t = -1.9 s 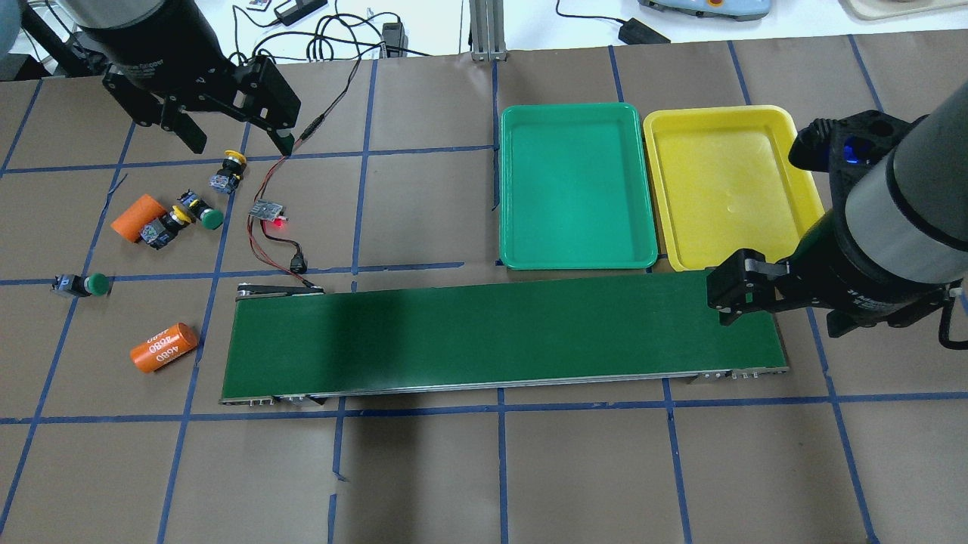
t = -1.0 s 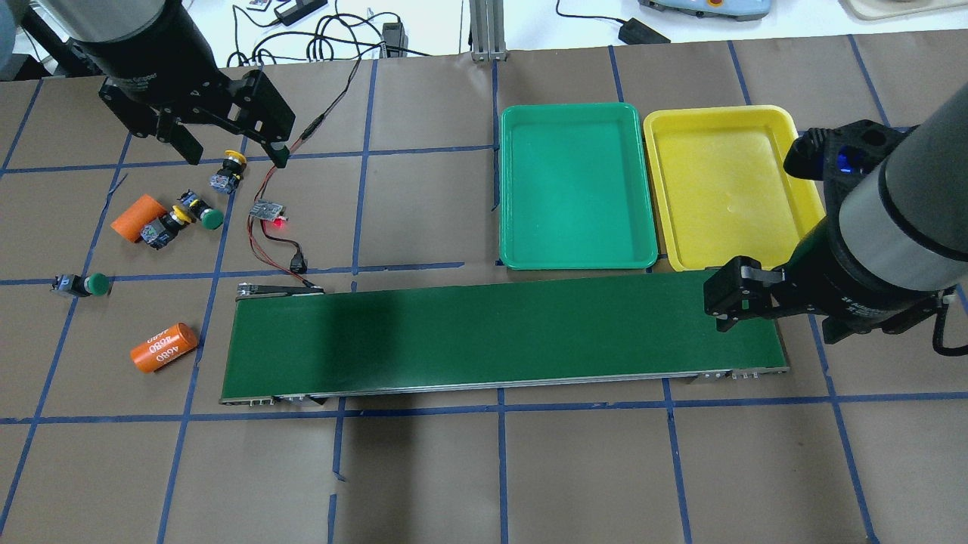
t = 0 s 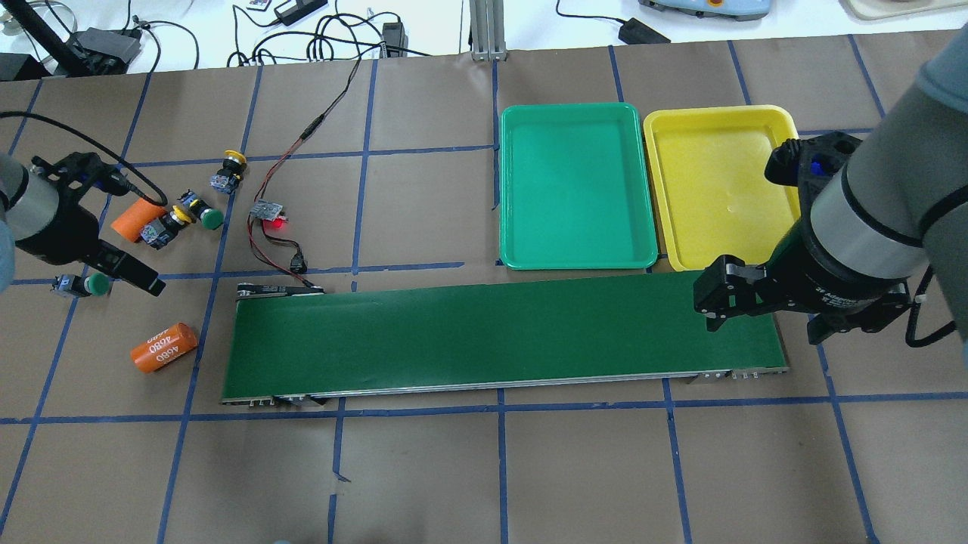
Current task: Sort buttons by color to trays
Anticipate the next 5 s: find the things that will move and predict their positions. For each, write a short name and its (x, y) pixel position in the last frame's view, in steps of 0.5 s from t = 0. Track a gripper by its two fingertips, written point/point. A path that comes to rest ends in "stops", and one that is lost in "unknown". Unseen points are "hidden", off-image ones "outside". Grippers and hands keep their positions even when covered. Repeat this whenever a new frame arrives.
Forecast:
orange cylinder with white print: (163, 348) (163, 348) (163, 347) (170, 341) (198, 320) (231, 313) (276, 335) (307, 352) (318, 349) (329, 340) (340, 336)
robot's left gripper: (118, 269)/(161, 289) (150, 314)/(181, 345) (161, 317)/(187, 350) (168, 323)/(184, 346) (166, 304)/(181, 323) (258, 298)/(267, 323) (289, 316)/(294, 348) (233, 249)/(244, 300) (179, 193)/(209, 222) (188, 173)/(229, 184) (207, 185)/(246, 191)
robot's right gripper: (713, 322)/(805, 334) (707, 297)/(797, 308) (706, 298)/(795, 310) (706, 301)/(796, 313) (706, 301)/(795, 313) (707, 302)/(796, 313) (707, 306)/(796, 317) stops

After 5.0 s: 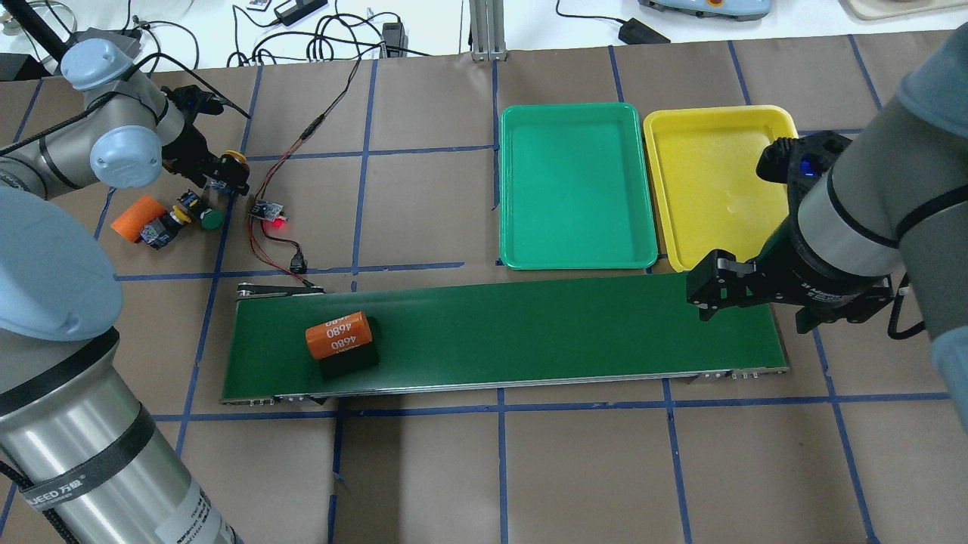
orange cylinder with white print: (339, 335) (351, 338) (365, 338) (378, 337) (391, 337) (404, 335) (417, 335) (430, 334) (443, 334) (457, 332) (470, 332)
yellow push button: (228, 172) (228, 172) (230, 182) (249, 236) (275, 301) (290, 340) (305, 337) (316, 335) (330, 335) (343, 334) (355, 334)
robot's left gripper: (206, 185)/(245, 191) (220, 182)/(239, 185) (220, 194)/(240, 196) (240, 250)/(263, 249) (269, 318)/(294, 316) (275, 351)/(306, 347) (225, 305)/(285, 304) (137, 230)/(187, 242) (97, 190)/(131, 213) (110, 194)/(134, 221) (114, 213)/(135, 237)

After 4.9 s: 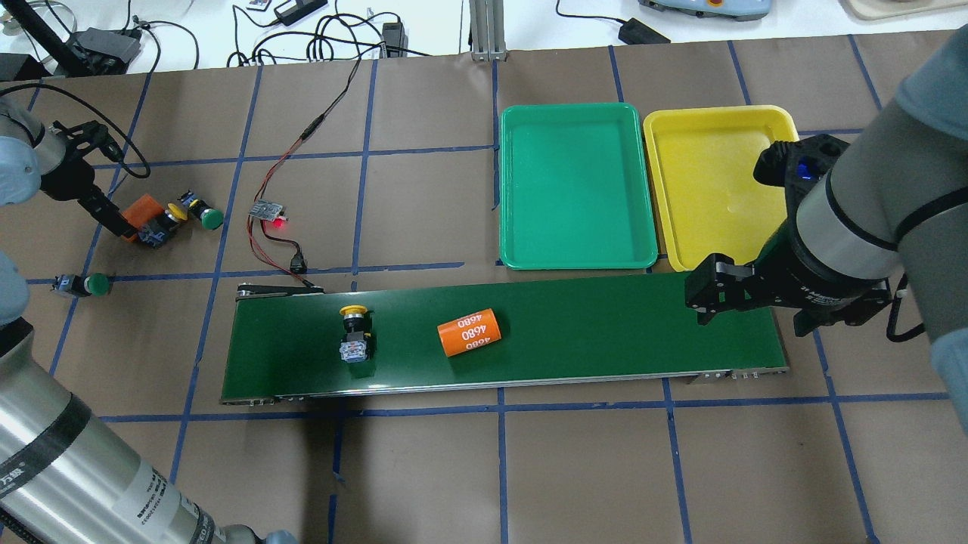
orange cylinder with white print: (469, 332) (482, 331) (495, 330) (508, 329) (521, 329) (534, 328) (546, 327) (558, 326) (570, 326) (582, 325) (595, 324)
plain orange cylinder: (139, 218) (146, 215) (154, 213) (192, 246) (255, 304) (291, 332) (306, 340) (317, 342) (330, 343) (342, 342) (354, 341)
yellow push button: (354, 334) (367, 333) (380, 333) (392, 332) (405, 330) (417, 329) (430, 329) (442, 328) (454, 328) (466, 327) (478, 326)
robot's left gripper: (114, 212)/(135, 236) (118, 221)/(131, 235) (115, 218)/(129, 229) (174, 268)/(199, 272) (235, 317)/(261, 328) (271, 341)/(284, 365) (278, 326)/(292, 360) (205, 261)/(232, 303) (147, 212)/(172, 247) (134, 209)/(151, 243) (147, 224)/(163, 256)
robot's right gripper: (703, 315)/(792, 326) (703, 316)/(792, 326) (703, 317)/(792, 327) (703, 317)/(792, 328) (704, 317)/(792, 328) (704, 317)/(792, 328) (704, 317)/(793, 328) (704, 318)/(793, 328) (704, 312)/(792, 323) (687, 265)/(766, 275) (678, 257)/(752, 266)

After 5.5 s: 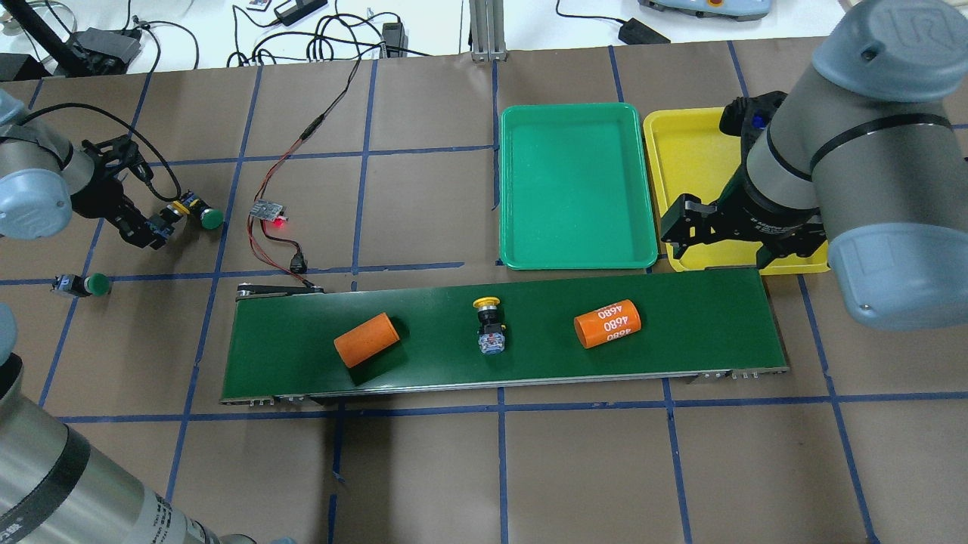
orange cylinder with white print: (607, 323) (620, 322) (632, 321) (644, 320) (655, 320) (667, 320) (680, 319) (692, 318) (705, 317) (717, 316) (730, 315)
plain orange cylinder: (366, 340) (379, 339) (391, 338) (403, 338) (414, 337) (424, 335) (436, 333) (448, 332) (459, 331) (470, 330) (482, 329)
yellow push button: (490, 325) (502, 324) (514, 323) (526, 323) (537, 322) (548, 322) (560, 321) (572, 321) (583, 322) (595, 323) (622, 292)
yellow push button: (166, 222) (188, 245) (234, 297) (280, 340) (296, 346) (306, 346) (318, 346) (330, 345) (341, 344) (353, 343) (365, 342)
robot's left gripper: (152, 232)/(161, 246) (160, 248)/(175, 256) (222, 320)/(245, 323) (272, 374)/(298, 373) (257, 337)/(305, 337) (191, 240)/(247, 247) (151, 202)/(204, 199) (156, 210)/(205, 201) (168, 198)/(214, 184) (183, 208)/(219, 197) (192, 214)/(219, 206)
robot's right gripper: (679, 251)/(755, 261) (678, 249)/(755, 258) (684, 249)/(763, 257) (682, 258)/(760, 266) (671, 269)/(746, 278) (632, 265)/(701, 272) (585, 275)/(650, 278) (571, 293)/(633, 295) (565, 310)/(625, 311) (574, 325)/(618, 326) (590, 317)/(617, 317)

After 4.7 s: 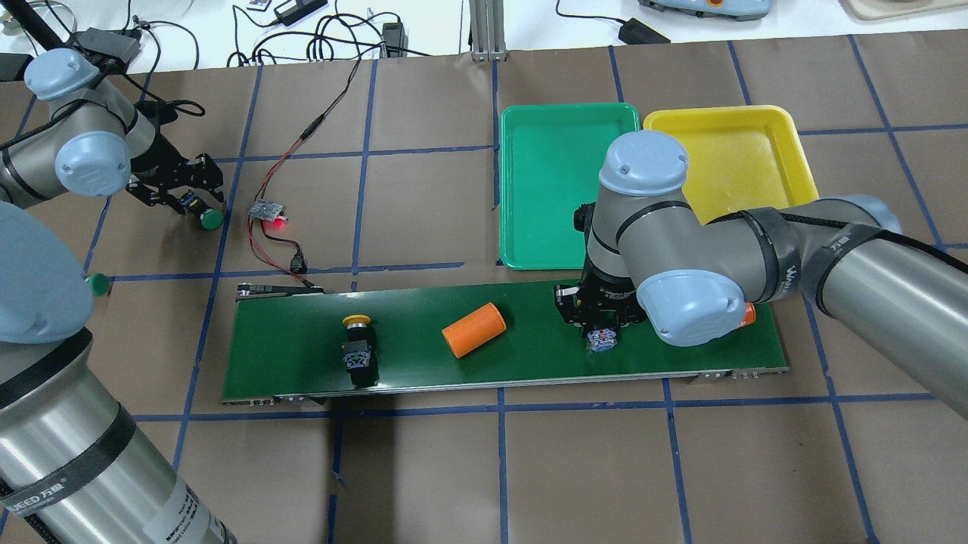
orange cylinder with white print: (721, 316) (734, 315) (747, 315) (761, 314) (776, 313) (793, 310) (810, 304) (826, 299) stops
plain orange cylinder: (473, 329) (486, 329) (499, 328) (511, 328) (523, 327) (535, 326) (547, 325) (560, 325) (572, 324) (584, 323) (596, 322)
yellow push button: (599, 323) (635, 276) (671, 228) (689, 203) (692, 200) (700, 204) (712, 215) (723, 224) stops
yellow push button: (357, 343) (370, 342) (383, 341) (395, 340) (407, 339) (418, 338) (430, 337) (442, 337) (454, 336) (466, 336) (478, 335)
green push button: (201, 210) (207, 228) (212, 245) (242, 278) (293, 323) (321, 340) (334, 339) (346, 337) (358, 336) (370, 336) (382, 335)
robot's left gripper: (184, 210)/(221, 199) (194, 215)/(218, 208) (199, 231)/(217, 227) (258, 290)/(278, 288) (302, 329)/(323, 328) (276, 298)/(321, 297) (158, 234)/(213, 237) (81, 226)/(117, 248) (77, 235)/(89, 275) (85, 261)/(85, 303) (90, 277)/(91, 301)
robot's right gripper: (585, 330)/(612, 330) (594, 295)/(622, 296) (651, 228)/(681, 230) (670, 213)/(698, 214) (672, 210)/(699, 212) (689, 206)/(715, 208) (702, 210)/(729, 212) (696, 210)/(734, 213) (688, 199)/(745, 203) (664, 197)/(730, 204) (645, 225)/(713, 232)

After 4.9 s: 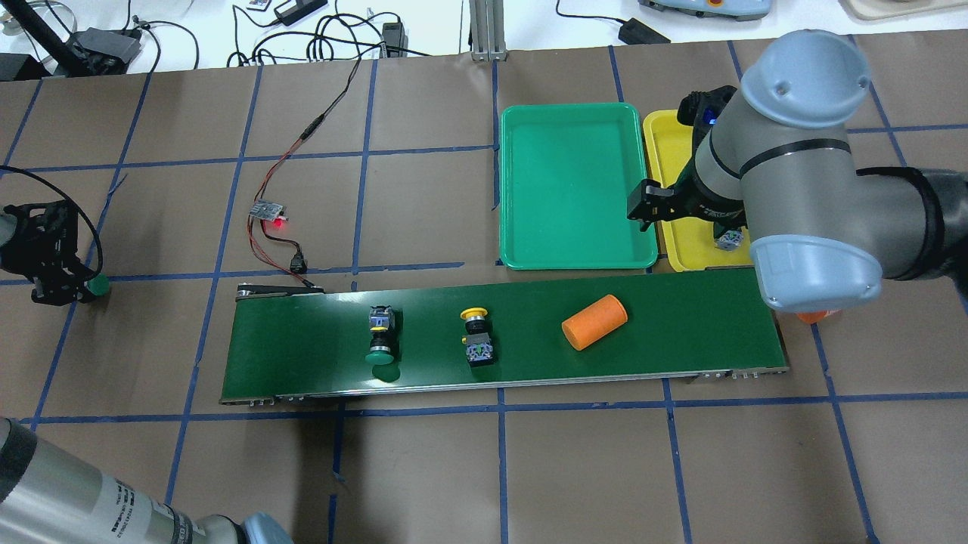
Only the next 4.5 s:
plain orange cylinder: (594, 322) (607, 321) (620, 320) (633, 319) (648, 319) (661, 318) hidden hidden hidden (720, 313)
yellow push button: (476, 335) (489, 335) (502, 334) (515, 334) (530, 333) (543, 332) (557, 331) (570, 331) (584, 331) (602, 328)
green push button: (381, 335) (394, 334) (407, 333) (420, 332) (433, 331) (446, 331) (460, 330) (473, 329) (487, 329) (499, 328)
green push button: (82, 284) (136, 290) (191, 295) (245, 301) (283, 310) (306, 314) (320, 314) (334, 314) (348, 313) (360, 313)
robot's left gripper: (90, 275)/(90, 303) (91, 276)/(96, 288) (144, 266)/(158, 271) (243, 298)/(262, 297) (291, 312)/(310, 311) (271, 307)/(323, 304) (232, 265)/(298, 261) (193, 197)/(268, 194) stops
robot's right gripper: (645, 223)/(713, 230) (647, 239)/(716, 245) (639, 240)/(708, 247) (624, 247)/(692, 254) (593, 267)/(659, 272) (577, 280)/(642, 289) (555, 299)/(619, 310) (551, 308)/(613, 320) (553, 315)/(614, 326) (577, 329)/(619, 336)

